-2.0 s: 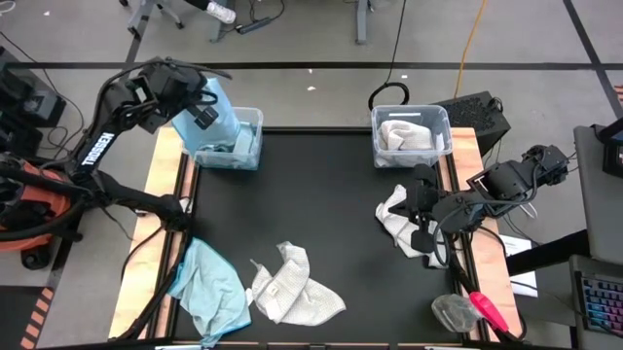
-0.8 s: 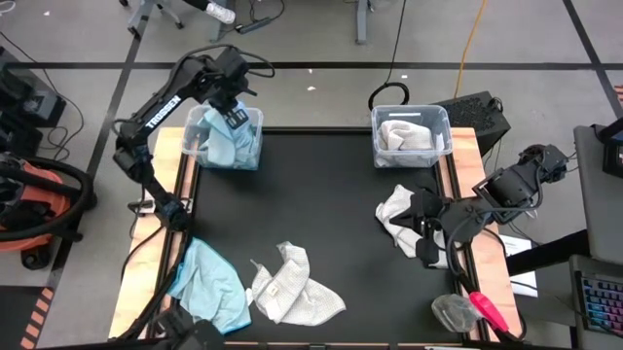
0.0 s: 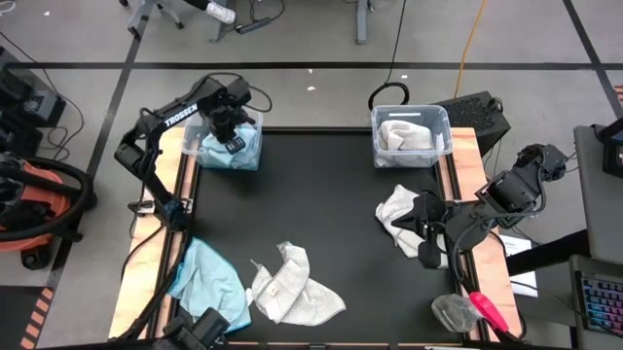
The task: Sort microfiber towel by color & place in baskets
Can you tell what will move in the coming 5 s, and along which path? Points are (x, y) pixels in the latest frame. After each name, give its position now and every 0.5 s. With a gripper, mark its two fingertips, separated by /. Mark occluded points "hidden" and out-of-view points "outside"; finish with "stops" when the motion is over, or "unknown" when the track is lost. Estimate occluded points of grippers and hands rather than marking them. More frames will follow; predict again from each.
robot's left gripper: (225, 142)/(225, 143) (227, 144)/(230, 148) (227, 141)/(233, 148) (222, 122)/(230, 130) (217, 130)/(225, 138) (201, 151)/(208, 158) (201, 154)/(207, 161) (216, 170)/(215, 181) (235, 211)/(230, 223) (247, 248)/(241, 261) (240, 283)/(233, 296)
robot's right gripper: (393, 224)/(393, 224) (393, 224)/(393, 224) (393, 224)/(393, 224) (393, 224)/(393, 224) (394, 230)/(394, 228) (394, 241)/(393, 231) (371, 268)/(368, 248) (319, 287)/(319, 267) (302, 299)/(301, 280) (302, 298)/(300, 280) (310, 303)/(307, 284)

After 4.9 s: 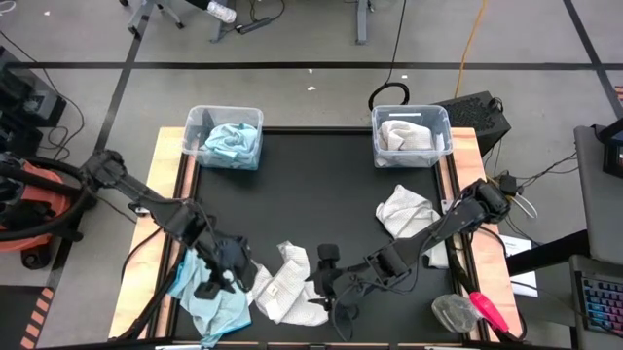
white waffle-weave towel: (295, 289) (295, 289) (295, 289) (298, 287) (304, 266) (313, 233) (358, 138) (398, 117) (411, 133) (410, 139) (409, 141)
robot's left gripper: (240, 280)/(233, 292) (242, 291)/(235, 305) (242, 293)/(235, 307) (242, 292)/(235, 306) (244, 291)/(236, 304) (261, 270)/(255, 284) (278, 236)/(276, 250) (285, 219)/(286, 233) (287, 214)/(288, 227) stops
robot's right gripper: (308, 301)/(306, 282) (305, 306)/(301, 289) (290, 303)/(287, 282) (296, 301)/(295, 282) (302, 276)/(302, 276) (317, 218)/(317, 218) (372, 121)/(372, 121) (415, 81)/(415, 81) (421, 111)/(421, 111) (410, 133)/(411, 132) (409, 143)/(409, 143)

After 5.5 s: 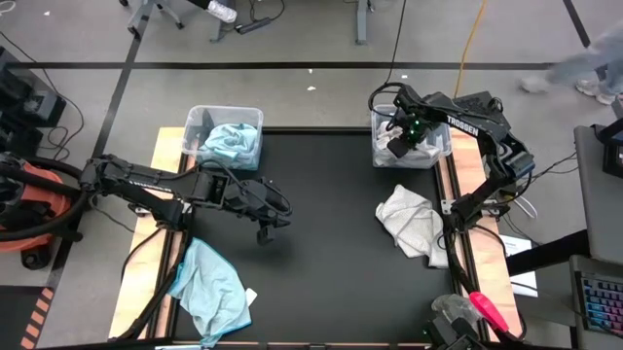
robot's left gripper: (288, 211)/(290, 224) (287, 219)/(287, 232) (277, 230)/(276, 242) (262, 241)/(259, 254) (248, 258)/(244, 271) (238, 271)/(233, 285) (226, 282)/(221, 296) (213, 293)/(208, 308) (204, 304)/(198, 319) (213, 304)/(210, 319) (215, 306)/(214, 309)
robot's right gripper: (405, 146)/(407, 145) (402, 141)/(411, 135) (404, 121)/(416, 117) (397, 137)/(406, 133) (376, 155)/(380, 147) (357, 191)/(358, 180) (343, 228)/(342, 216) (335, 252)/(334, 238) (332, 258)/(331, 244) (333, 263)/(332, 248) (335, 266)/(333, 252)

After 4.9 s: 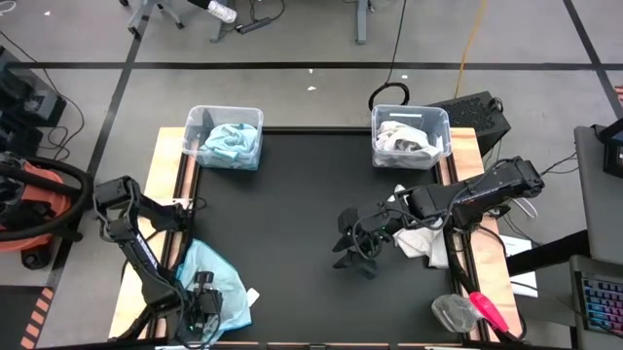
light blue towel with white tag: (213, 291) (219, 281) (228, 262) (248, 245) (261, 223) (267, 194) (258, 158) (242, 125) (228, 120) (220, 120) (224, 129)
robot's left gripper: (214, 304)/(212, 313) (221, 298)/(221, 299) (227, 269)/(227, 269) (241, 244)/(241, 244) (251, 225)/(251, 225) (252, 195)/(252, 195) (246, 159)/(246, 160) (231, 123)/(231, 124) (218, 109)/(219, 109) (213, 103)/(214, 103) (226, 108)/(227, 108)
robot's right gripper: (335, 266)/(334, 252) (338, 266)/(336, 251) (346, 261)/(344, 245) (345, 256)/(343, 240) (343, 250)/(341, 233) (341, 243)/(340, 227) (339, 236)/(339, 219) (335, 209)/(339, 192) (331, 202)/(336, 186) (328, 197)/(334, 181) (328, 196)/(334, 180)

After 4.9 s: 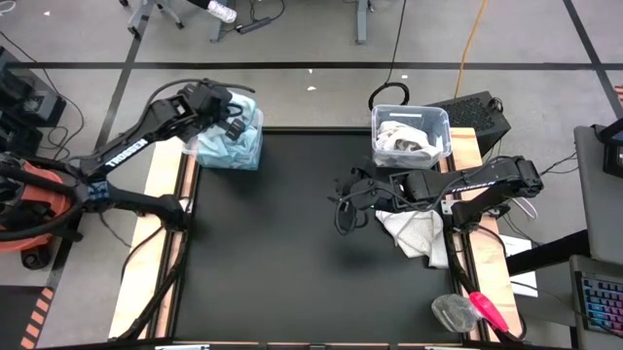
robot's left gripper: (224, 106)/(225, 107) (228, 125)/(229, 125) (226, 136)/(227, 136) (227, 141)/(229, 143) (227, 142)/(233, 147) (226, 131)/(232, 136) (223, 123)/(229, 128) (240, 130)/(243, 137) (263, 150)/(262, 159) (273, 172)/(272, 181) (276, 184)/(274, 194)
robot's right gripper: (328, 196)/(334, 180) (330, 196)/(336, 181) (330, 195)/(337, 180) (331, 195)/(338, 180) (334, 195)/(340, 180) (343, 185)/(350, 170) (370, 179)/(377, 163) (389, 198)/(394, 183) (400, 209)/(405, 194) (407, 222)/(412, 208) (418, 234)/(425, 222)

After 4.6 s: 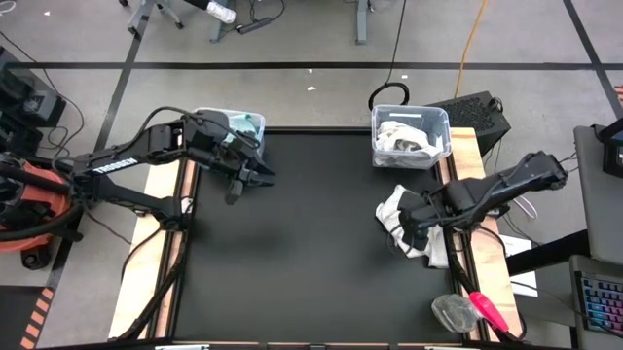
white microfiber towel: (413, 226) (413, 226) (411, 224) (410, 222) (404, 222) (390, 226) (390, 195) (394, 157) (398, 141) (401, 142) (405, 143)
robot's left gripper: (274, 175)/(273, 184) (276, 186)/(274, 195) (276, 191)/(273, 201) (278, 192)/(275, 202) (280, 188)/(277, 198) (280, 187)/(278, 197) stops
robot's right gripper: (409, 224)/(415, 210) (417, 238)/(424, 226) (412, 238)/(421, 227) (406, 239)/(415, 230) (401, 237)/(405, 234) (390, 236)/(390, 236) (373, 209)/(373, 209) (387, 145)/(387, 145) (418, 110)/(418, 110) (437, 103)/(438, 103) (415, 119)/(415, 119)

